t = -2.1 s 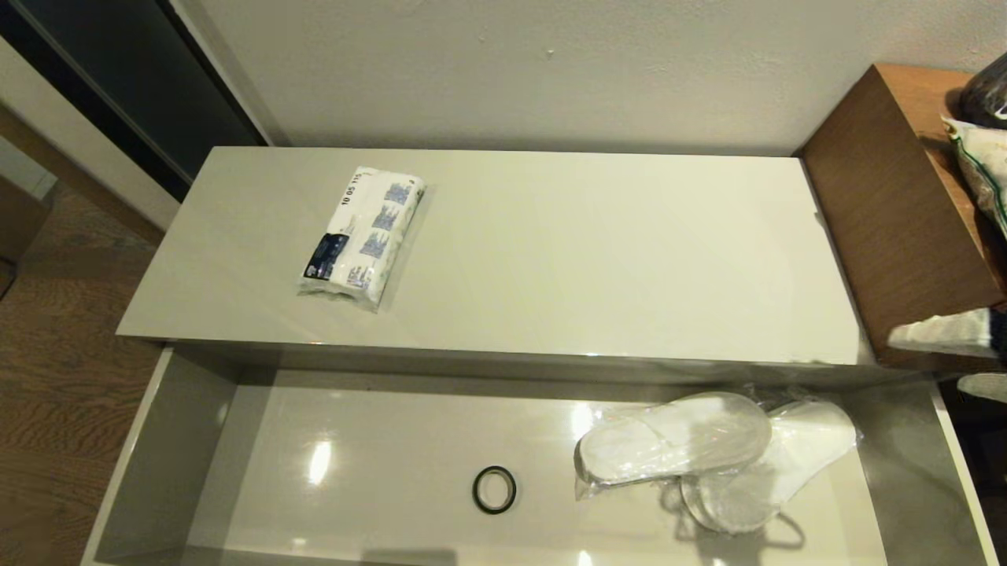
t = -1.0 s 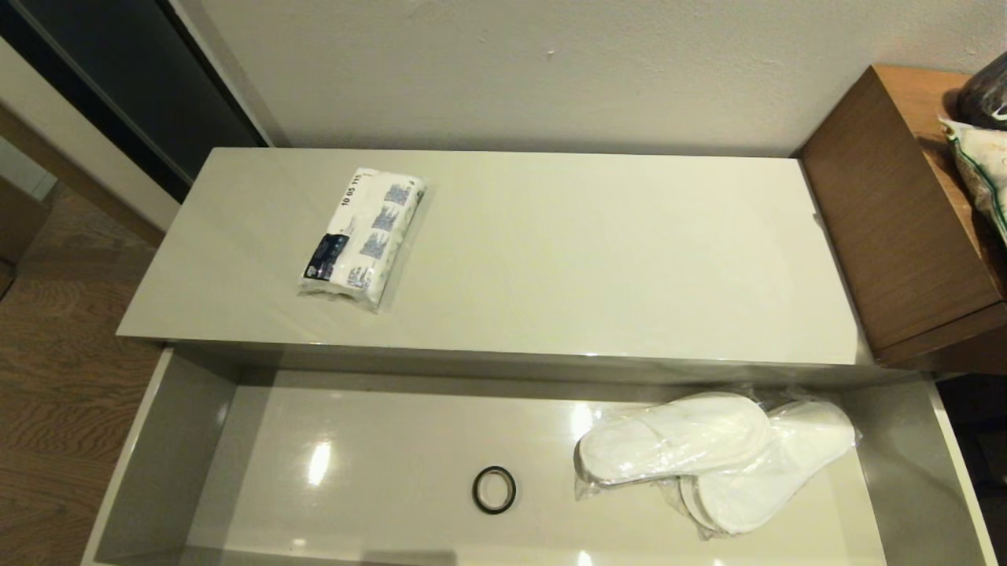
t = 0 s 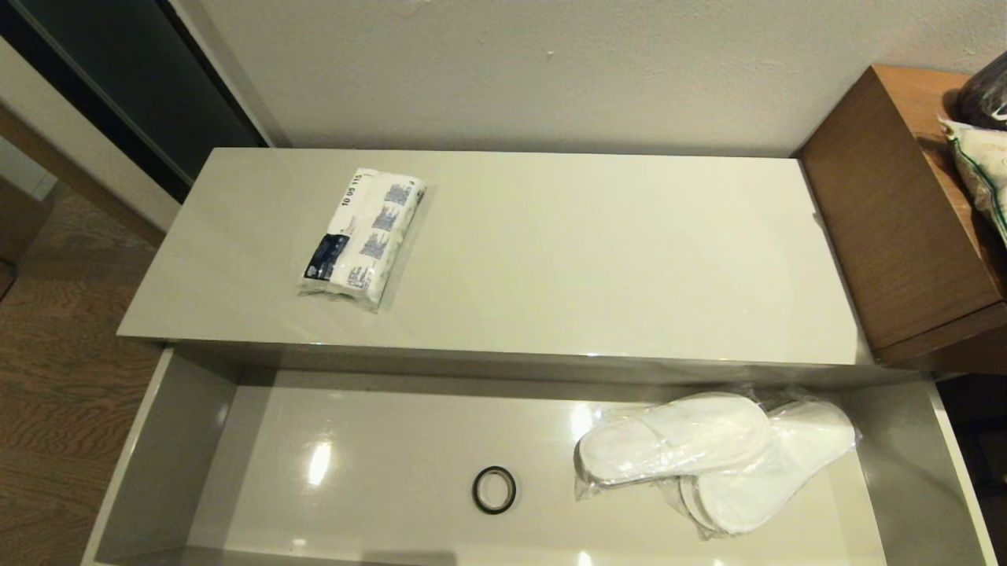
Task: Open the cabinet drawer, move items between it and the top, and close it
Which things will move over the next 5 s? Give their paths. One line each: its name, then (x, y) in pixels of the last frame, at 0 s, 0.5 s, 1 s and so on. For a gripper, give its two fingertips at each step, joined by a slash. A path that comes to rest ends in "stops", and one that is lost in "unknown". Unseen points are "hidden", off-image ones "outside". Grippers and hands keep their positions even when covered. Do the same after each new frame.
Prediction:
robot's left gripper: outside outside outside outside outside (232, 274)/(235, 274) (322, 242)/(325, 242) (321, 226)/(357, 227) (323, 221)/(379, 232) (331, 248)/(390, 266) (344, 266)/(376, 276)

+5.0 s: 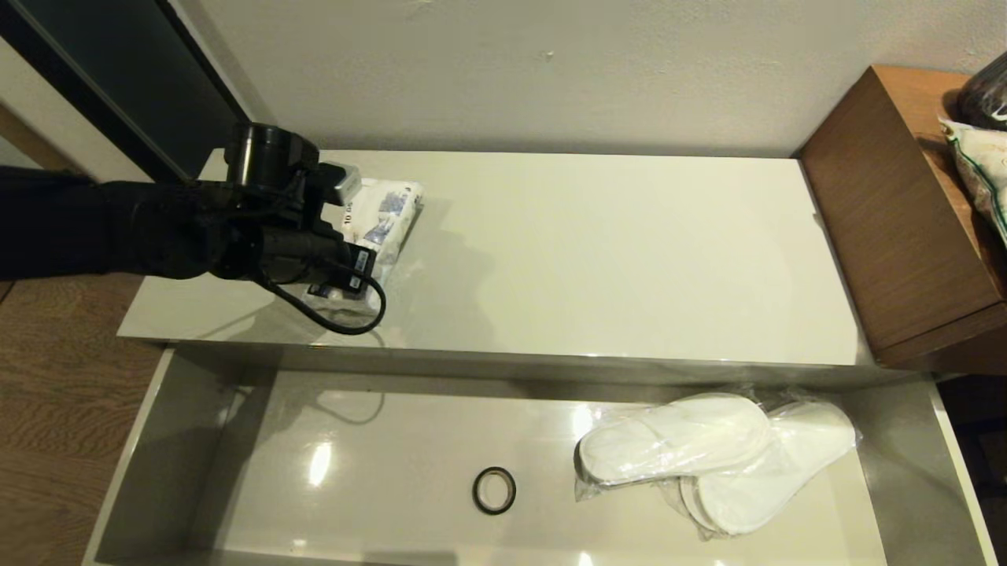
white and blue tissue pack: (362, 244) (338, 256) (287, 344) (235, 437) (211, 500) (217, 488) (241, 472) (271, 463) (298, 466) (305, 464) (307, 473)
robot's left gripper: (344, 266)/(376, 276) (317, 261)/(335, 266) (132, 360)/(158, 366) (92, 555)/(117, 564) (168, 552)/(190, 561) (178, 532)/(202, 533) (209, 505)/(232, 505) (240, 485)/(260, 484) (269, 487)/(288, 486) (278, 475)/(296, 475) (260, 486)/(288, 487)

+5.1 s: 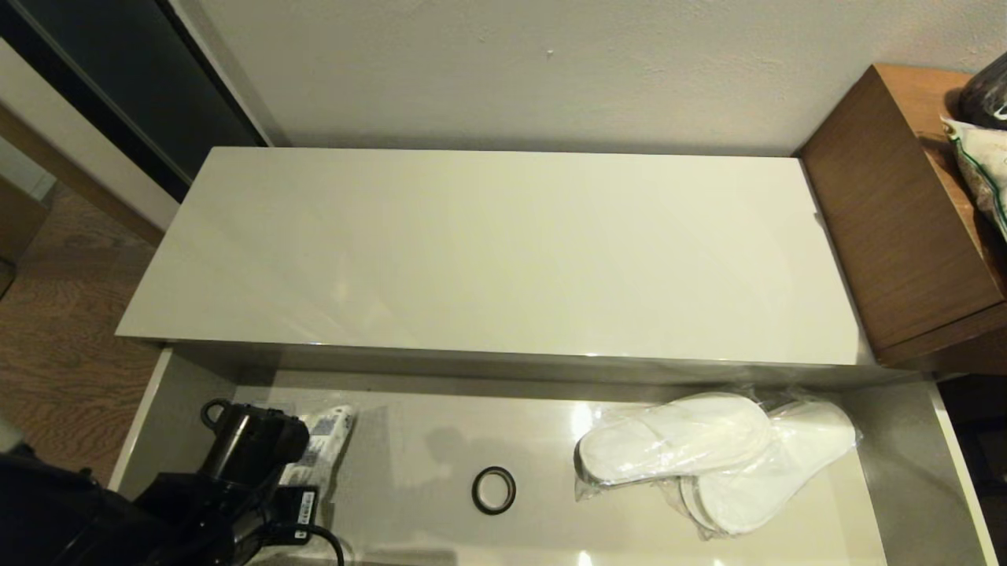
white and blue tissue pack: (307, 475) (328, 479) stops
robot's left gripper: (255, 488)/(291, 490) (245, 474)/(310, 474) (167, 475)/(172, 475) outside outside outside outside outside outside outside outside

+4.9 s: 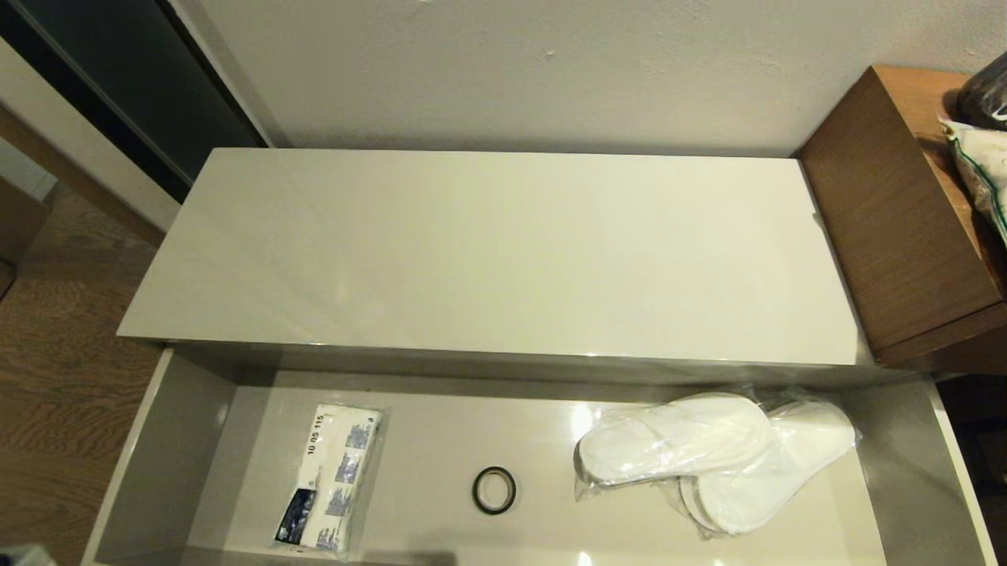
white and blue tissue pack: (329, 480) (329, 480) (329, 480) (331, 470) (341, 422) (351, 375) (357, 346) hidden hidden hidden hidden
glossy cabinet drawer: (535, 475) (535, 475) (535, 475) (536, 470) (539, 444) (542, 418) (544, 400) (544, 394) stops
robot's left gripper: outside outside outside outside outside (251, 520)/(254, 518) (267, 449)/(270, 447) (263, 418)/(266, 415) (248, 415)/(250, 412) (248, 405)/(251, 402) (251, 402)/(253, 399)

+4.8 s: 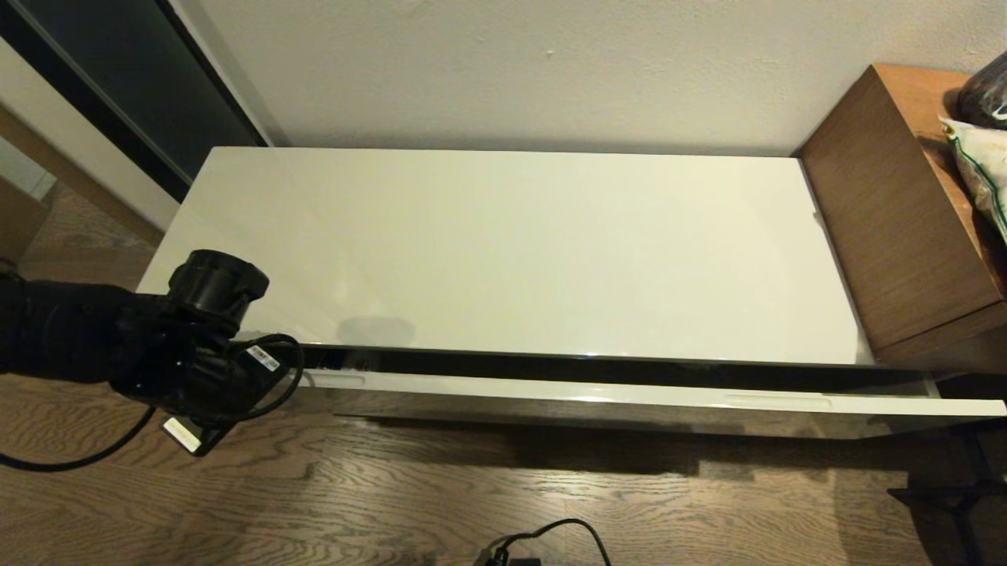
robot's left gripper: (249, 402)/(251, 399) (249, 391)/(252, 389) (252, 384)/(255, 382) (253, 371)/(256, 368) (254, 358)/(256, 356) (216, 338)/(219, 335) outside outside stops

